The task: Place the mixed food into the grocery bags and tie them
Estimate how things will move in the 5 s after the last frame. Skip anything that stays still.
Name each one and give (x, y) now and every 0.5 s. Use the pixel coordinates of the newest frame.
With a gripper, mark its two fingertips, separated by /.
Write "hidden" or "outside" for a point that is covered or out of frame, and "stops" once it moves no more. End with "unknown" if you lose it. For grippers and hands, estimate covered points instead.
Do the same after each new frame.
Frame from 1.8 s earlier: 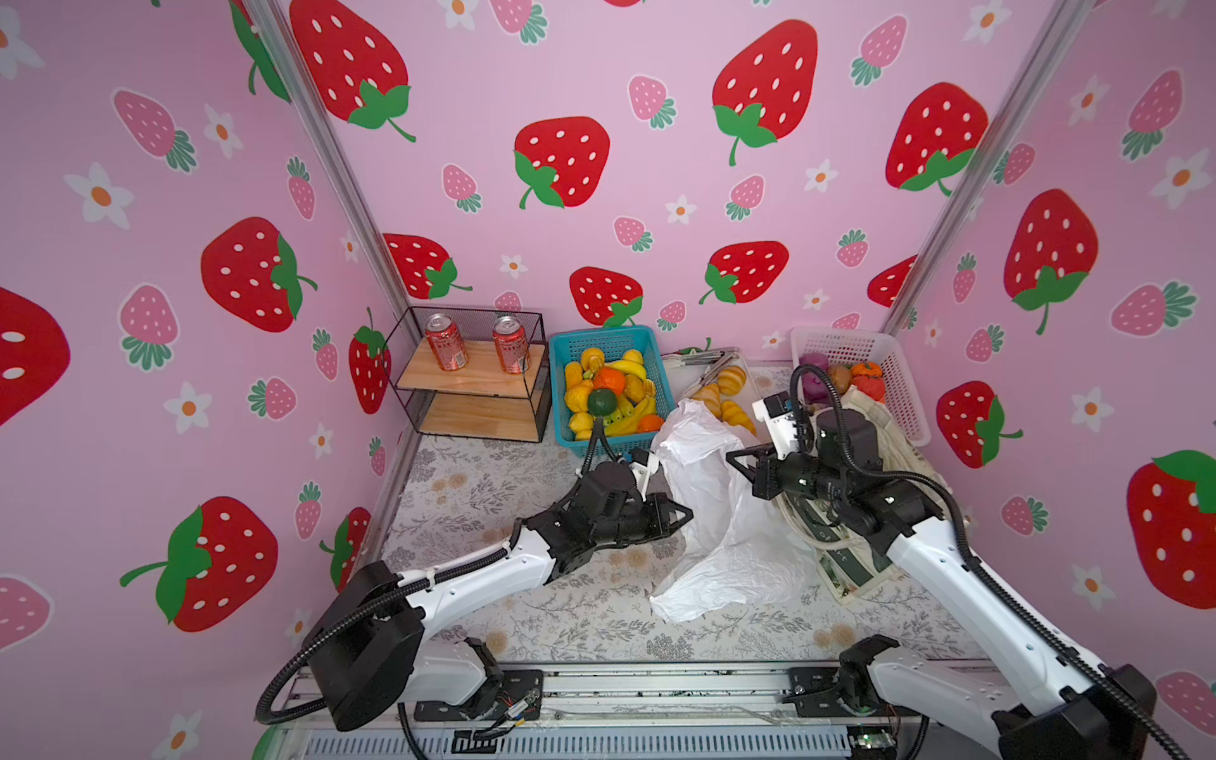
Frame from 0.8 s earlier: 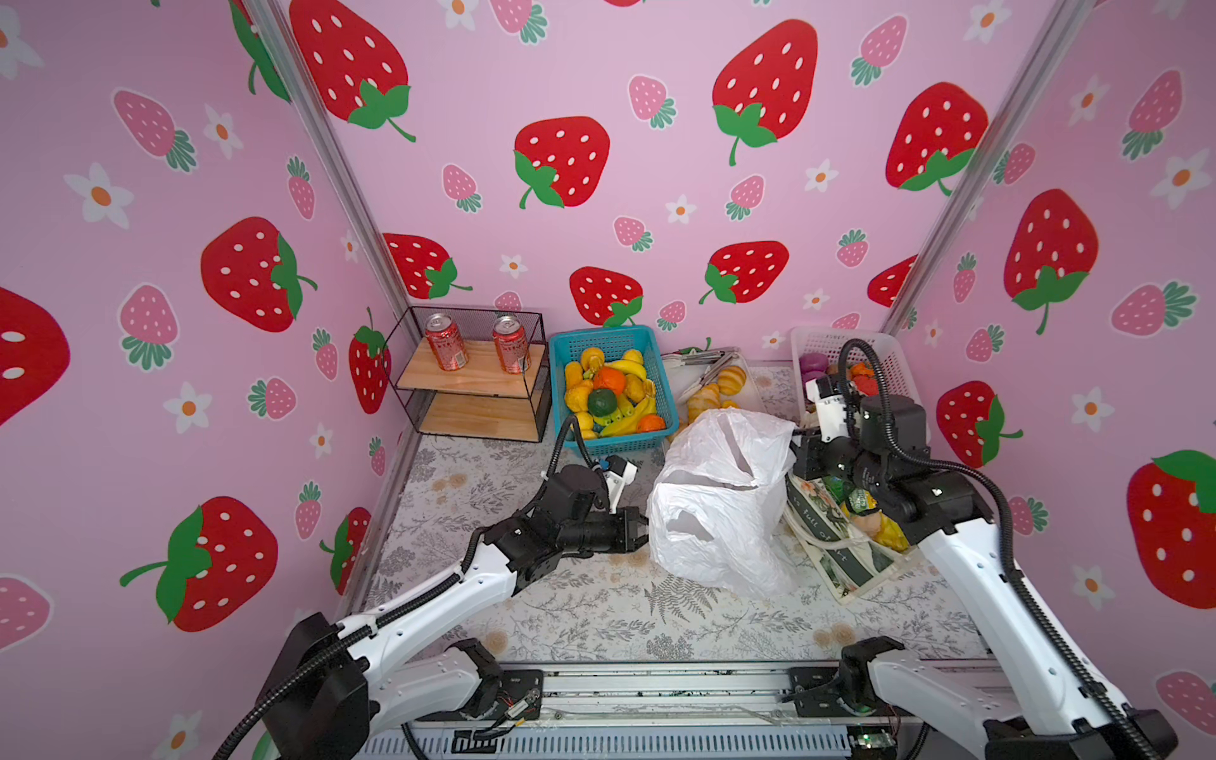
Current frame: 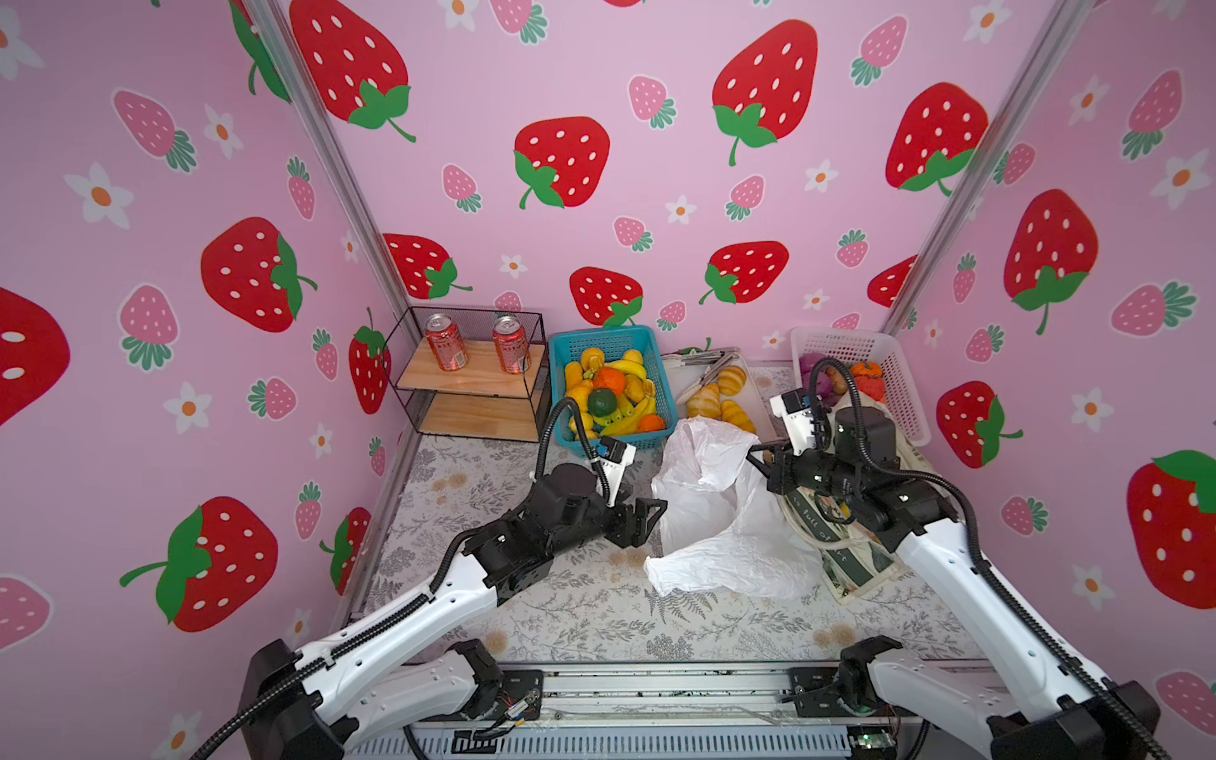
white plastic bag: (730, 517) (728, 520) (729, 524) (728, 551) (724, 550) (722, 518) (718, 492) (713, 483) stops
robot's left gripper: (634, 489)/(666, 505) (654, 470)/(686, 516) (702, 459)/(710, 468) (698, 466)/(699, 466) (682, 459)/(683, 459) (654, 445)/(675, 445) (604, 428)/(633, 424) (583, 411)/(621, 402) (583, 408)/(616, 403) stops
robot's right gripper: (742, 449)/(742, 449) (733, 455)/(733, 455) (734, 455)/(738, 454) (698, 481)/(733, 469) (690, 515)/(722, 507) (740, 484)/(740, 483) (745, 451)/(745, 451) stops

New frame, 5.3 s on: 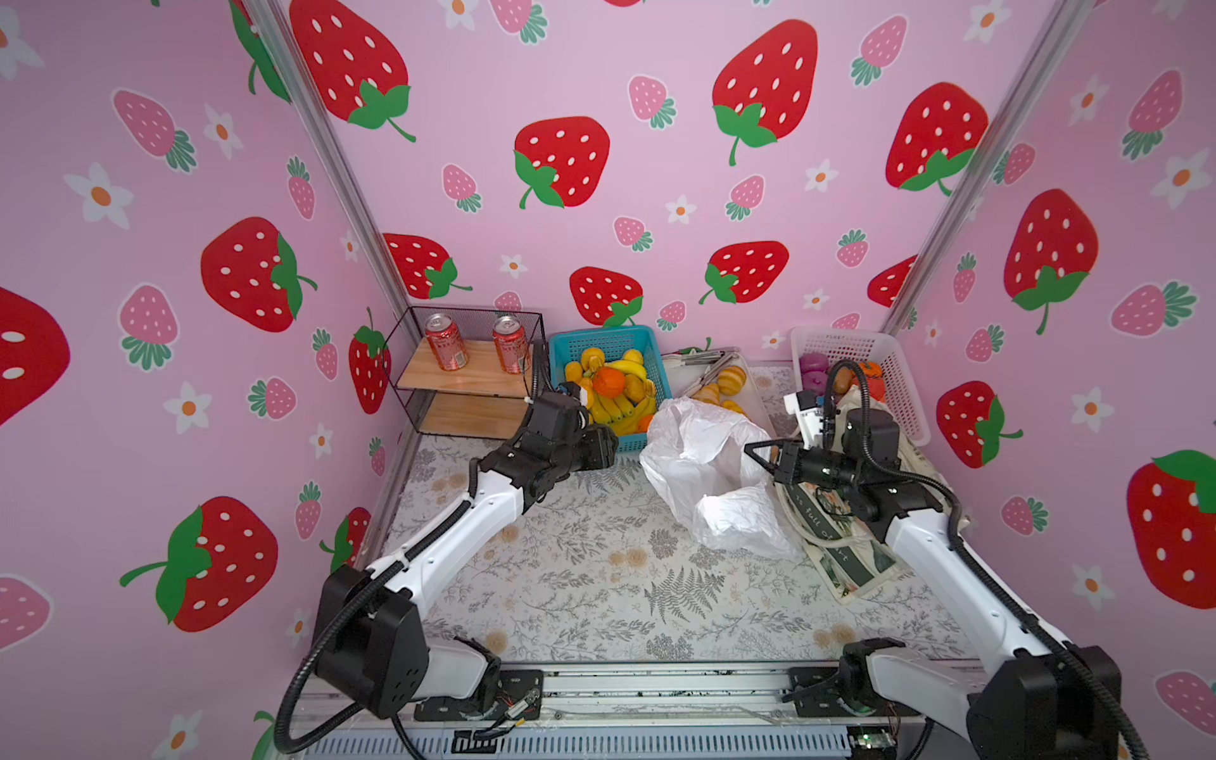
dark green avocado: (600, 445) (652, 484) (694, 498) hidden hidden hidden hidden hidden hidden hidden hidden
robot's left gripper: (589, 444)/(616, 441) (651, 501)/(675, 513) (693, 478)/(720, 491) (681, 480)/(717, 496) (648, 473)/(680, 496) (576, 434)/(611, 431) (568, 415)/(602, 407) (575, 412)/(608, 407) (586, 396)/(617, 395) (596, 376)/(629, 376) (600, 377)/(627, 381)

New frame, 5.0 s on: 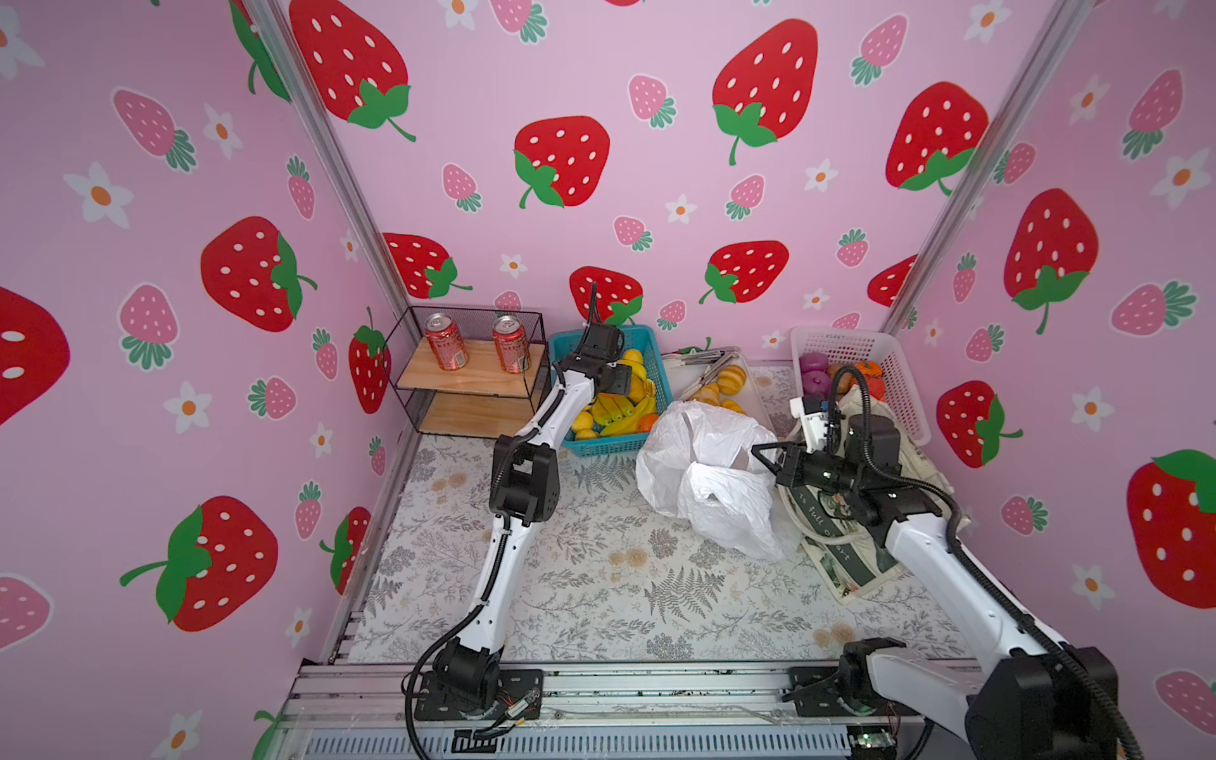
round orange: (610, 382) (613, 396) (614, 435) hidden hidden (695, 509) hidden hidden (718, 494) stops
robot's left gripper: (600, 377)/(627, 381) (604, 367)/(632, 370) (598, 460)/(630, 466) (654, 466)/(683, 474) (668, 472)/(701, 482) (646, 462)/(684, 475) (594, 424)/(629, 421) (604, 417)/(638, 418) (624, 392)/(653, 392) (622, 378)/(644, 375) (622, 378)/(645, 374)

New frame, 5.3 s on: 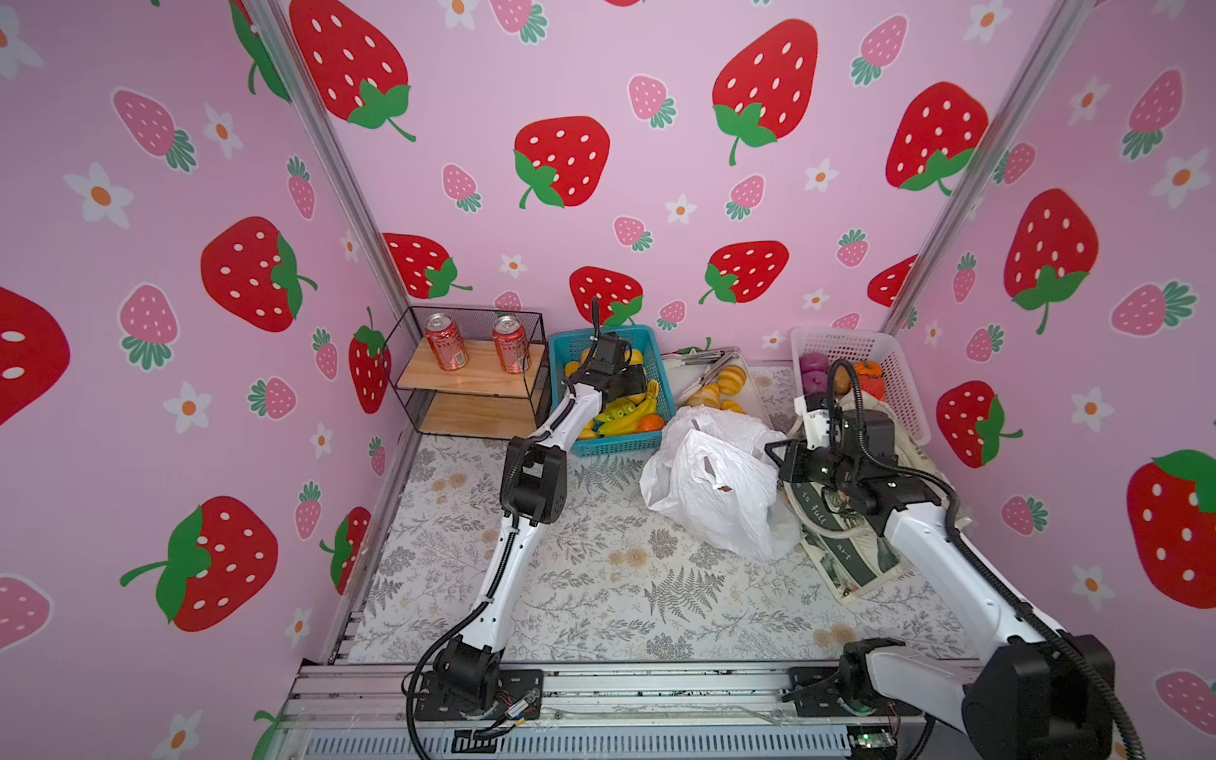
yellow pear-like fruit: (633, 359) (634, 364) (632, 359) (610, 394) (632, 421) (667, 444) hidden hidden (695, 484) stops
robot's left gripper: (623, 383)/(647, 378) (628, 385)/(644, 381) (630, 358)/(645, 355) (610, 394)/(626, 390) (634, 463)/(652, 463) (671, 444)/(688, 443) (688, 458)/(709, 459) (671, 455)/(704, 459) (626, 443)/(657, 445) (577, 427)/(611, 424) (574, 418)/(605, 418)

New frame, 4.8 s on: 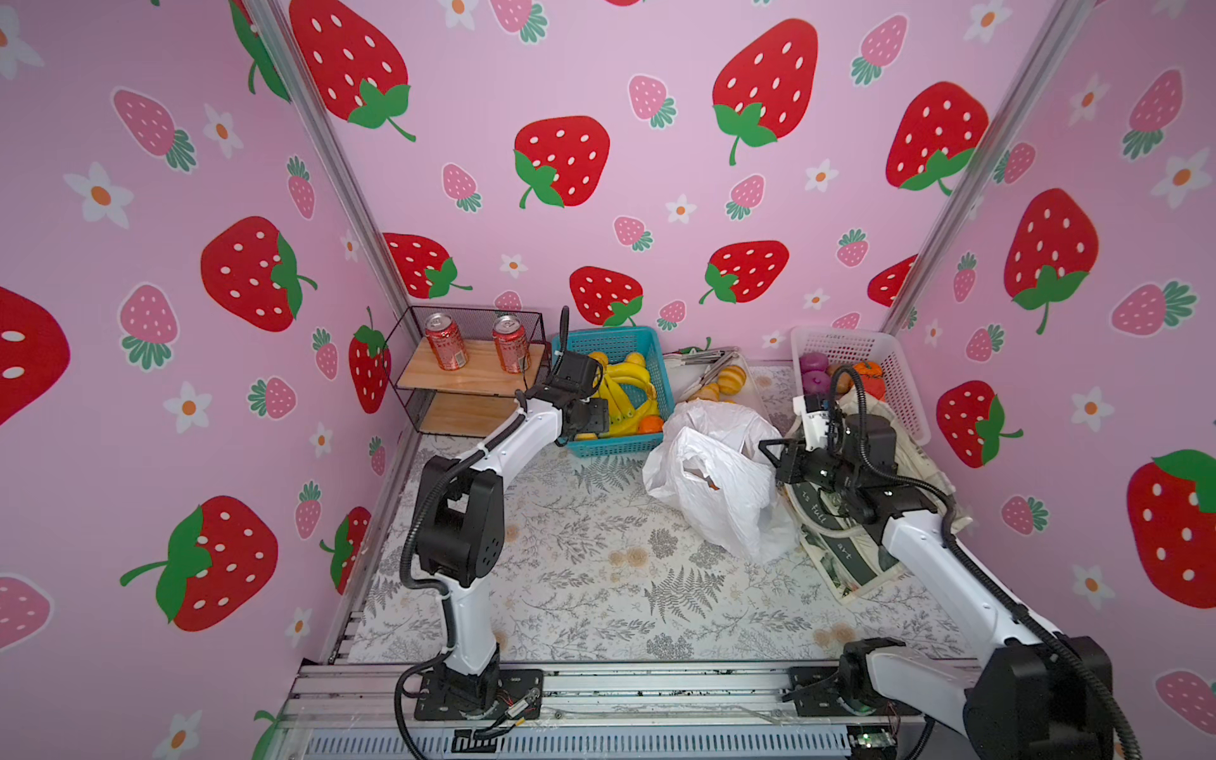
yellow pear-like fruit: (695, 477) (695, 477) (695, 477) (695, 477) (695, 477) (695, 477) hidden hidden (692, 483) (697, 490) (705, 500)
yellow lemon: hidden hidden hidden hidden hidden (640, 469) (665, 483) (688, 472) (712, 448) (701, 488) (709, 498)
robot's left gripper: (572, 420)/(603, 419) (571, 396)/(603, 400) (572, 387)/(602, 396) (574, 390)/(596, 398) (576, 384)/(603, 389) (620, 475)/(644, 487) (658, 467)/(676, 487) (691, 456)/(700, 483) (715, 434)/(722, 463) (698, 465)/(709, 498) (684, 455)/(701, 491)

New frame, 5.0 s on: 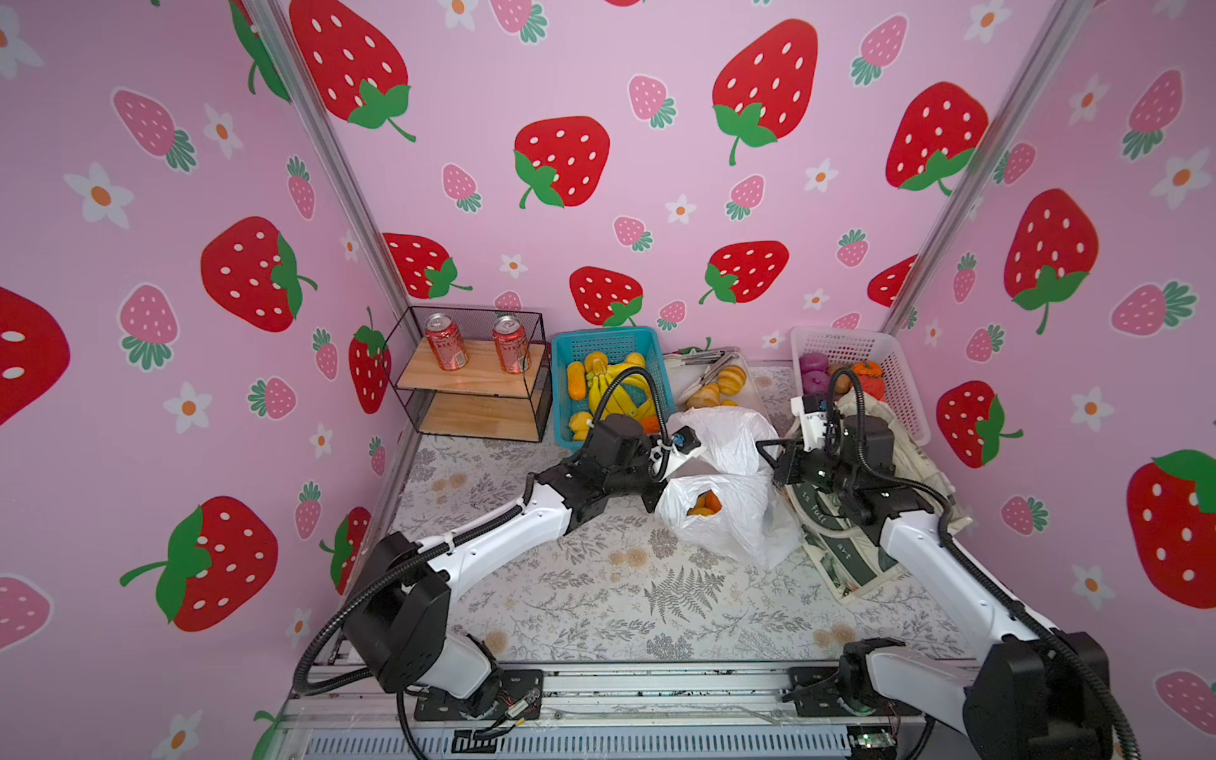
small yellow fruit: (585, 433) hidden (585, 433) (581, 433) (581, 433) (581, 431) (629, 467) hidden hidden hidden (697, 492)
robot's left gripper: (684, 455)/(701, 491) (603, 417)/(632, 425) (581, 414)/(612, 419) (573, 429)/(601, 433) (580, 431)/(601, 433) (578, 415)/(600, 415) (618, 454)/(638, 460) (688, 466)/(704, 480) (713, 469)/(729, 484) (704, 469)/(727, 489) (633, 473)/(661, 483)

